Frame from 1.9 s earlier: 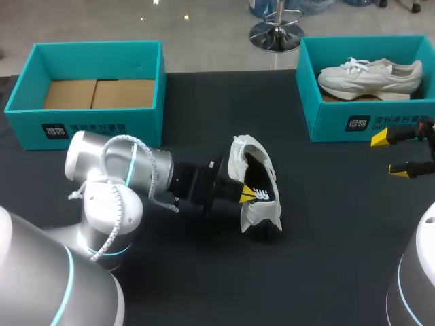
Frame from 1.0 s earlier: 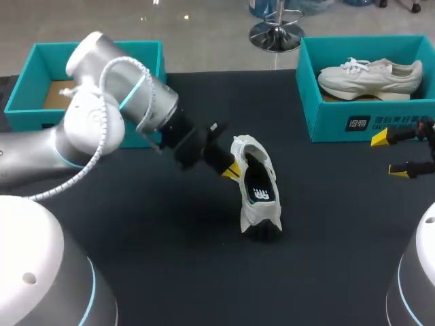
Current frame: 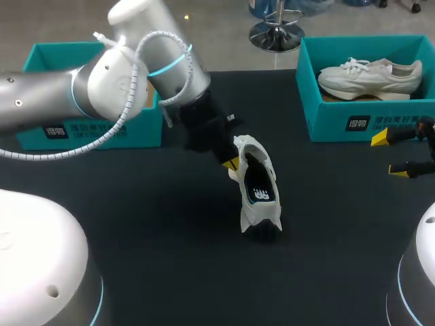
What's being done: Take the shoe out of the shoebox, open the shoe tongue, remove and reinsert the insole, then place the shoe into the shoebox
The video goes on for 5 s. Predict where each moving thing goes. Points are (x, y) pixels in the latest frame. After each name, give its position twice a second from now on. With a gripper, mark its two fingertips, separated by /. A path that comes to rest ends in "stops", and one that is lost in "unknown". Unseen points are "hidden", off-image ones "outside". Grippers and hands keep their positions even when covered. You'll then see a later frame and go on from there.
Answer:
robot's left gripper: (236, 168)/(236, 169) (251, 182)/(251, 182) (257, 188)/(257, 189) (260, 200)/(260, 200) (263, 197)/(263, 197) (262, 207)/(262, 207) (268, 197)/(268, 197) (267, 208)/(266, 209) (265, 205)/(264, 205) (269, 200)/(269, 200) (267, 203)/(266, 203)

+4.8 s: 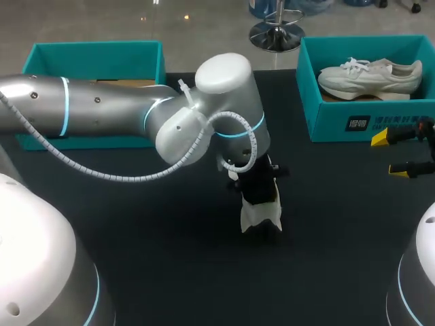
robot's left gripper: (267, 207)/(266, 207) (258, 188)/(258, 188) (257, 176)/(256, 176) (264, 175)/(252, 177) (274, 174)/(240, 180) (273, 156)/(239, 162) (263, 142)/(244, 145) (251, 147)/(250, 147) (253, 167)/(253, 167) (253, 163)/(253, 163) (250, 168)/(250, 168)

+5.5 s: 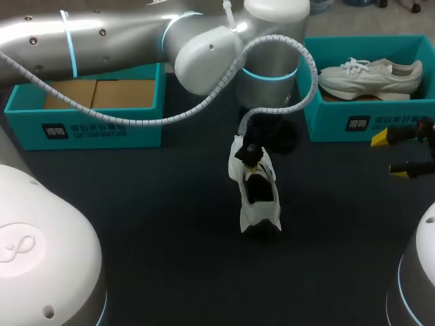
white sneaker with black logo: (256, 187) (256, 187) (256, 187) (256, 187) (256, 187) (256, 183) (257, 163) (257, 143) (244, 131) (226, 120) (195, 109)
robot's left gripper: (250, 170)/(250, 170) (256, 183)/(256, 185) (259, 191)/(259, 216) (266, 204)/(267, 235) (265, 214)/(267, 237) (263, 219)/(265, 232) (267, 221)/(267, 226) (265, 190)/(266, 195) (261, 169)/(262, 175) (238, 166)/(238, 171) (192, 148)/(192, 153)

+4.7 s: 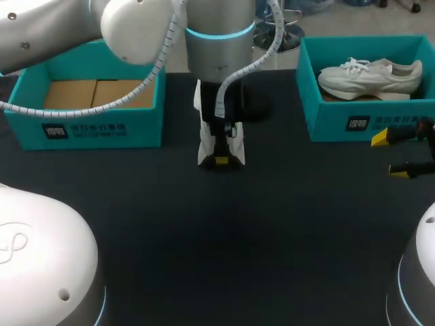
white sneaker with black logo: (220, 115) (179, 105) (139, 88) (103, 76) (84, 68) (78, 65) (59, 58) (53, 59) (58, 65) (67, 69) (73, 72)
robot's left gripper: (222, 157)/(222, 162) (174, 144)/(174, 148) (129, 121)/(128, 125) (90, 106)/(88, 110) (71, 97)/(70, 101) (71, 98)/(69, 102) (47, 89)/(45, 93) (25, 86)/(22, 89) (13, 80)/(8, 83) (11, 77)/(4, 78) (8, 76)/(1, 76)

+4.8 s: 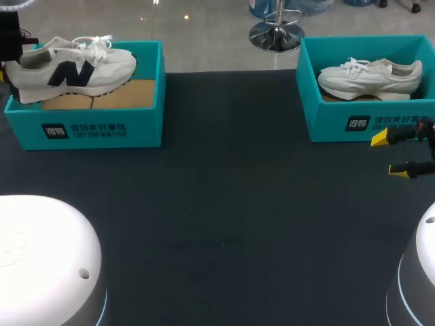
white sneaker with black logo: (72, 71) (75, 73) (78, 78) (80, 83) (82, 84) (87, 91) (89, 102) (90, 106) stops
robot's left gripper: (9, 77)/(2, 78) (10, 72)/(3, 71) (21, 78)/(15, 77) (25, 91)/(19, 91) (26, 84)/(20, 84) (35, 95)/(29, 95) (38, 106)/(33, 105) (49, 104)/(28, 104) (53, 88)/(21, 90) (47, 69)/(11, 75) (47, 53)/(13, 64)
robot's right gripper: (372, 144)/(388, 169) (372, 144)/(388, 169) (372, 144)/(388, 169) (372, 144)/(388, 169) (372, 144)/(388, 169) (372, 144)/(388, 169) (372, 144)/(388, 169) (372, 144)/(388, 169) (372, 144)/(388, 169) (372, 144)/(388, 169) (380, 129)/(400, 150)

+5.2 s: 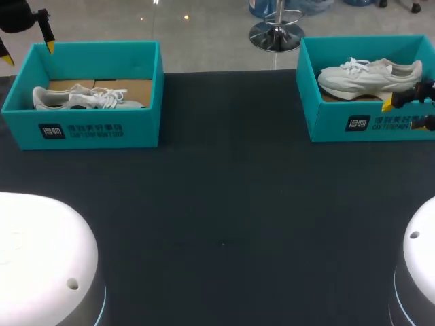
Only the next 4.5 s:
robot's right gripper: (383, 111)/(408, 128) (393, 64)/(422, 78) (392, 59)/(421, 73) (390, 52)/(423, 63) (392, 46)/(426, 53) (393, 43)/(427, 50) (404, 50)/outside (407, 59)/outside (402, 67)/(434, 71) (399, 72)/(429, 77)

